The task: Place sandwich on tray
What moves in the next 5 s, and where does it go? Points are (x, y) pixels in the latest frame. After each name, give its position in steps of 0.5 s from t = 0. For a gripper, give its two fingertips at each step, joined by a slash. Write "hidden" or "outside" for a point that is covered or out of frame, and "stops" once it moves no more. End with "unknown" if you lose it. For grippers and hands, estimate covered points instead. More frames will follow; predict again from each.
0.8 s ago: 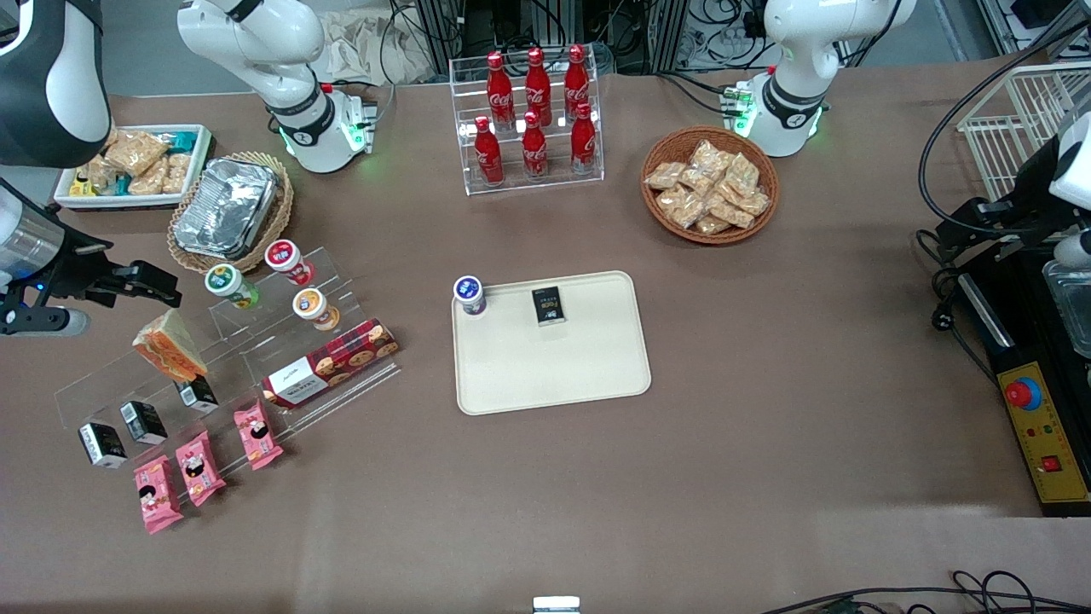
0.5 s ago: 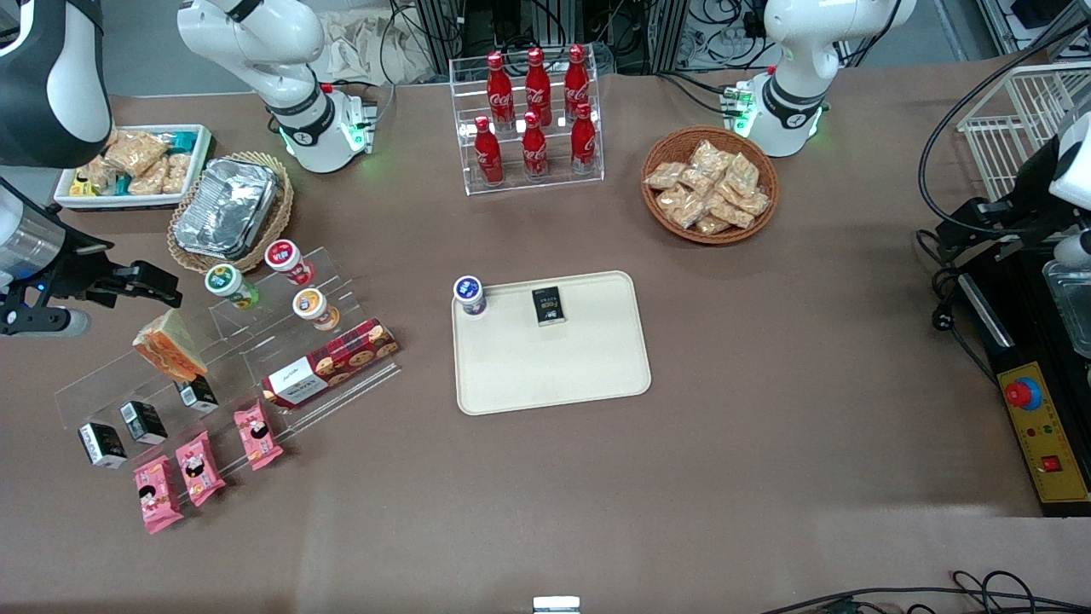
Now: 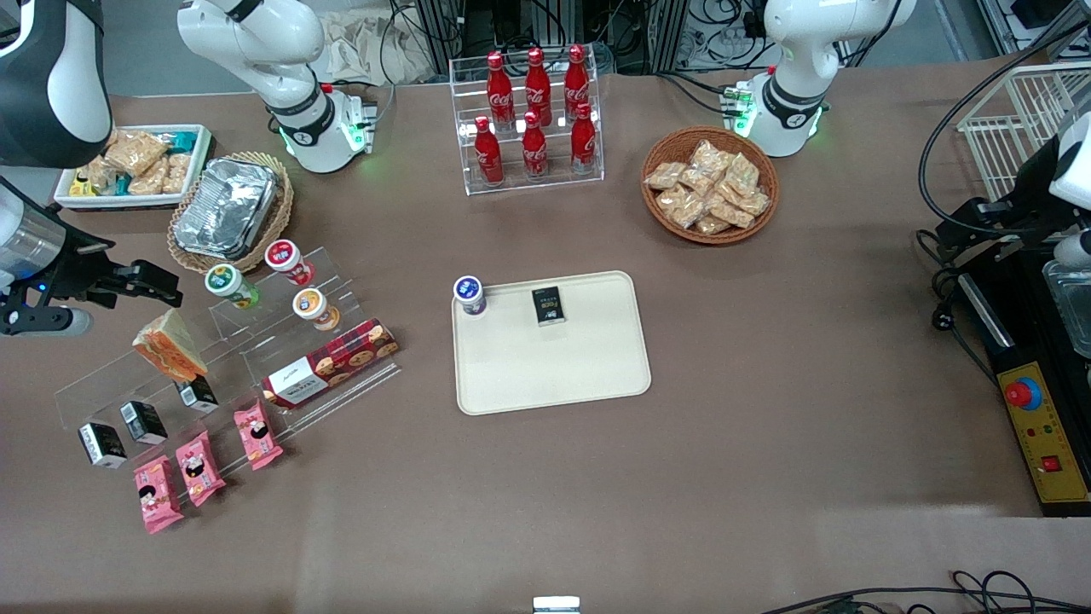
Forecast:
wrapped triangular sandwich: (170, 348) (170, 348) (170, 348) (170, 348) (170, 348) (172, 348) (171, 354) (166, 362) (237, 349) (398, 319) (504, 335)
gripper: (118, 303)/(178, 301) (87, 319)/(148, 305) (97, 347)/(152, 328) (125, 346)/(176, 324) (141, 342)/(189, 318) (145, 345)/(191, 321) (166, 346)/(184, 335) (147, 358)/(157, 350) (215, 353)/(224, 342) (376, 324)/(380, 313) (490, 345)/(491, 336)

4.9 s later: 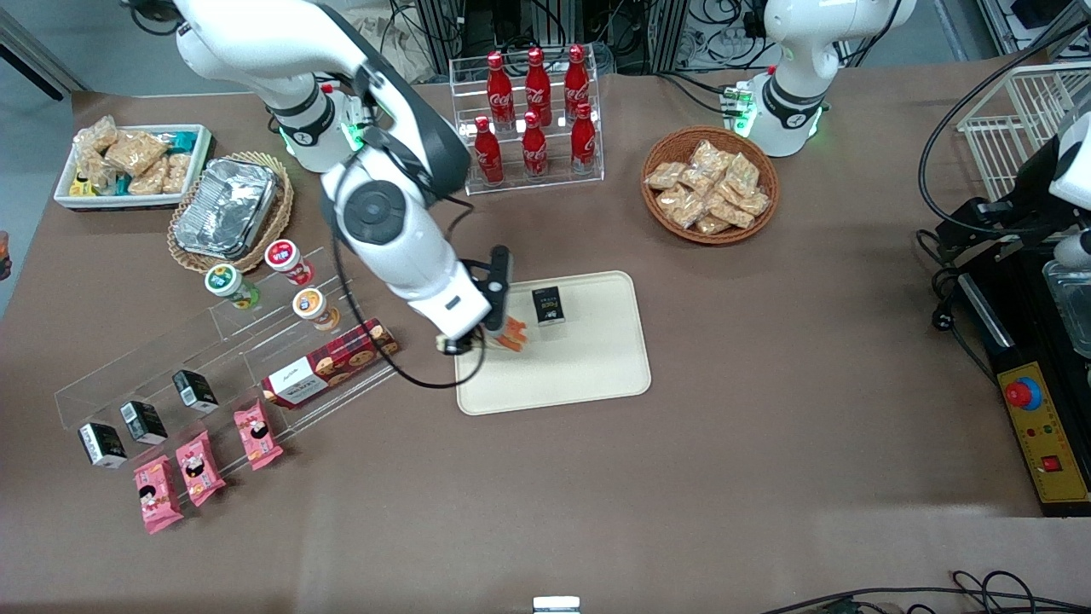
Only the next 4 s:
wrapped triangular sandwich: (498, 333) (544, 349) (555, 359) (553, 368) stops
gripper: (478, 340)/(479, 330) (539, 357)/(539, 348) (552, 371)/(552, 363) (551, 386)/(551, 362) (550, 399)/(551, 357) (501, 383)/(513, 334) (325, 413)/(361, 364) (170, 393)/(224, 363) (102, 335)/(161, 330)

